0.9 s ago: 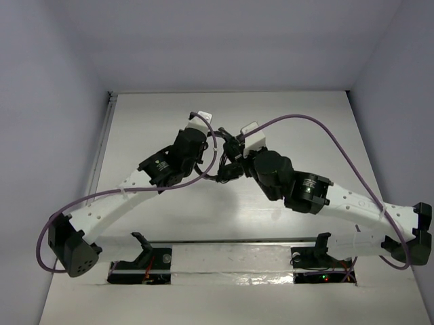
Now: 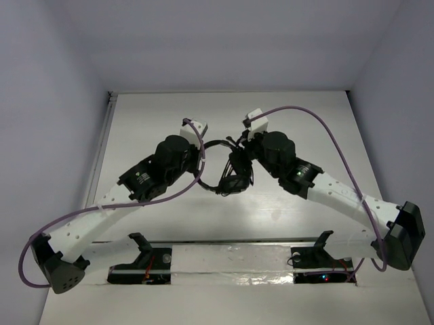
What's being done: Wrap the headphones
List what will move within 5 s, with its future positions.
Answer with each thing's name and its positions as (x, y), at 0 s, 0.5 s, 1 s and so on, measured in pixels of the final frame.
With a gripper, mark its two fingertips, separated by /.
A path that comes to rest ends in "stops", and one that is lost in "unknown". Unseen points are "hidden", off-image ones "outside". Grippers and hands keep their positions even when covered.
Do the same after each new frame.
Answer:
black wired headphones: (225, 167) (223, 160) (222, 155) (222, 141) (228, 125) (231, 121) (242, 126) (247, 132) (249, 136) stops
robot's left gripper: (198, 152)/(202, 154) (197, 144)/(200, 146) (200, 139)/(203, 140) (198, 129)/(201, 130) (201, 120)/(204, 120) (203, 118)/(207, 118) (216, 124)/(219, 124) (225, 129)/(228, 129) (223, 130)/(233, 130) (205, 111)/(230, 109) (169, 109)/(196, 103)
robot's right gripper: (242, 135)/(242, 135) (242, 136)/(242, 135) (236, 139)/(240, 135) (233, 152)/(238, 145) (237, 155)/(245, 151) (252, 161)/(258, 162) (282, 156)/(282, 156) (287, 158)/(287, 158) (284, 158)/(291, 159) (281, 156)/(295, 160) (314, 138)/(328, 142)

